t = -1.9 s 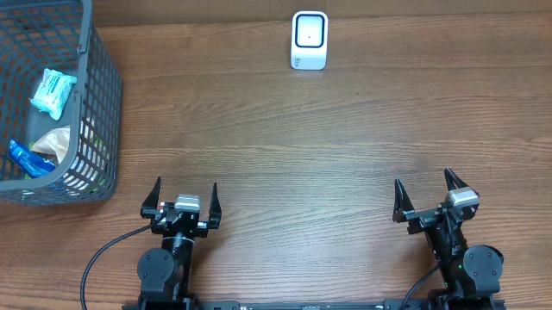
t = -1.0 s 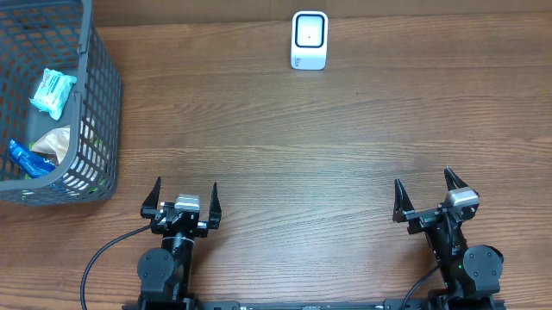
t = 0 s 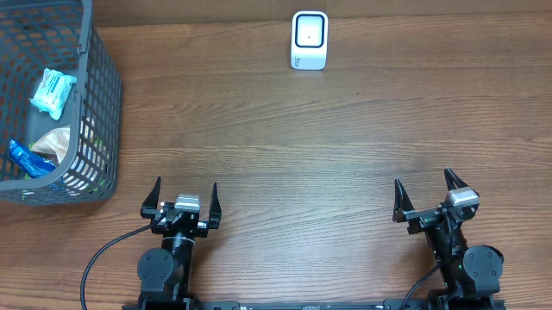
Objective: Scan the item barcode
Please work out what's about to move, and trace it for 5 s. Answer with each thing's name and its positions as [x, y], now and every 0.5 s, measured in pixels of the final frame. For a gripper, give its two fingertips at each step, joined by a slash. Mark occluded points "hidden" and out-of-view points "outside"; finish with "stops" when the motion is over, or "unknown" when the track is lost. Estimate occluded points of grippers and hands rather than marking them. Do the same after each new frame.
robot's left gripper: [163, 179]/[210, 184] [163, 179]/[210, 184] [163, 179]/[210, 184] [163, 179]/[210, 184] [163, 179]/[210, 184] [162, 179]/[209, 184] [162, 179]/[209, 184] [162, 179]/[209, 184] [159, 178]/[207, 183] [156, 178]/[205, 182] [149, 154]/[201, 160]
robot's right gripper: [398, 179]/[444, 170] [398, 179]/[444, 170] [398, 179]/[444, 170] [398, 179]/[444, 170] [398, 179]/[444, 170] [398, 179]/[444, 170] [398, 179]/[444, 170] [400, 178]/[447, 170] [400, 178]/[447, 170] [401, 178]/[448, 169] [415, 173]/[467, 164]

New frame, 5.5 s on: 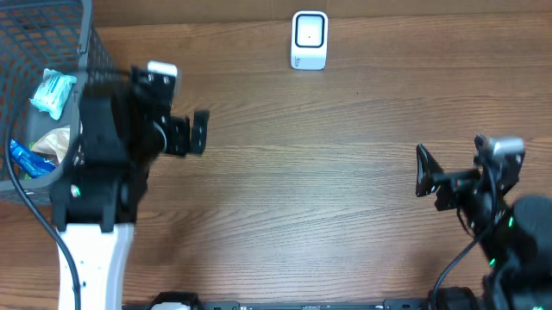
beige paper pouch: [62, 152] hidden [62, 152] [62, 152] [62, 152] [62, 152] [62, 152] [26, 79] [190, 74] [242, 127] [273, 158]
robot's left gripper: [149, 103]/[202, 112] [158, 87]/[210, 97] [104, 65]/[160, 60] outside/[19, 102] [30, 154]/[59, 128] [65, 164]/[82, 149] [69, 152]/[69, 151] [18, 85]/[19, 85] [184, 81]/[184, 81] [258, 147]/[259, 147] [250, 149]/[284, 149]
robot's right gripper: [419, 145]/[474, 137] [404, 104]/[455, 99] [383, 109]/[427, 105] [383, 114]/[426, 111] [383, 118]/[426, 115] stops

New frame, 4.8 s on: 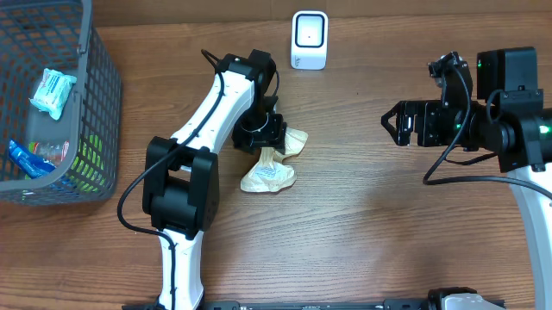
blue snack packet: [36, 164] [36, 164] [36, 164] [36, 164] [36, 164] [36, 164] [39, 163] [41, 162] [74, 116] [173, 93] [238, 153]
robot's left gripper: [256, 152]/[280, 151] [218, 81]/[260, 78] outside/[38, 79] outside [0, 170]/[32, 137] [18, 177]/[46, 149] [52, 182]/[61, 173] [56, 171]/[56, 170] [29, 87]/[30, 86] [177, 88]/[178, 87] [238, 160]/[240, 160]

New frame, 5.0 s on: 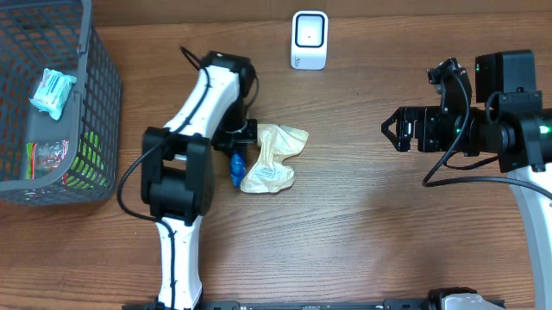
green candy bag: [66, 161] [66, 161] [66, 161] [66, 161] [66, 161] [65, 159] [64, 158] [63, 155] [19, 93] [132, 116] [225, 138]
robot's left gripper: [238, 160]/[240, 160] [208, 106]/[240, 101] outside/[12, 62] outside/[2, 114] [14, 147]/[42, 112] [55, 178]/[82, 148] [73, 177]/[84, 164] [78, 168]/[78, 168] [10, 97]/[10, 97] [152, 85]/[153, 85] [230, 153]/[230, 153]

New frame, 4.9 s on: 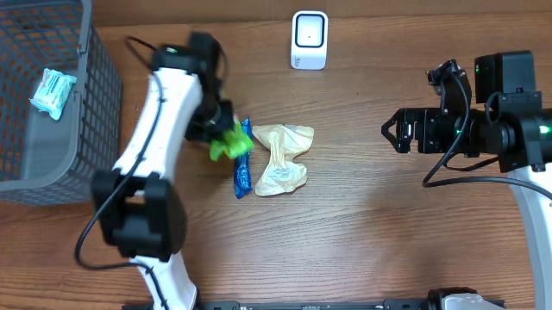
green candy bag: [223, 134] [234, 151] stops
robot's left gripper: [220, 143]/[220, 143] [232, 156]/[259, 155] [160, 49]/[205, 41] outside/[31, 24] [26, 79]/[65, 58] [20, 82]/[58, 60] [20, 107]/[55, 85] [30, 103]/[59, 86] [34, 102]/[63, 83] stops

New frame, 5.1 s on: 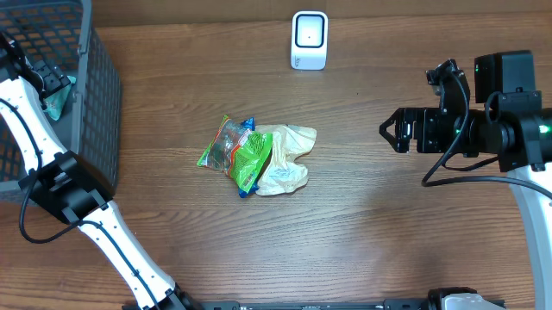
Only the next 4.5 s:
teal wipes pack: [53, 93] [54, 94] [52, 95] [49, 96] [48, 96] [48, 96] [48, 96] [48, 96] [41, 87] [33, 76]
robot's left gripper: [37, 102]/[66, 84] [43, 109]/[70, 91] [47, 107]/[75, 88] [1, 91]/[40, 65] [21, 148]/[70, 115] outside outside/[19, 95] [34, 123]/[65, 103] [60, 99]/[61, 98] [37, 87]/[39, 86]
robot's right gripper: [382, 131]/[424, 130] [382, 130]/[424, 130] [382, 130]/[424, 129] [382, 129]/[424, 128] [382, 133]/[424, 131] [382, 137]/[424, 135] [382, 144]/[425, 143] [381, 145]/[423, 144] [381, 142]/[423, 142] [381, 139]/[423, 138]

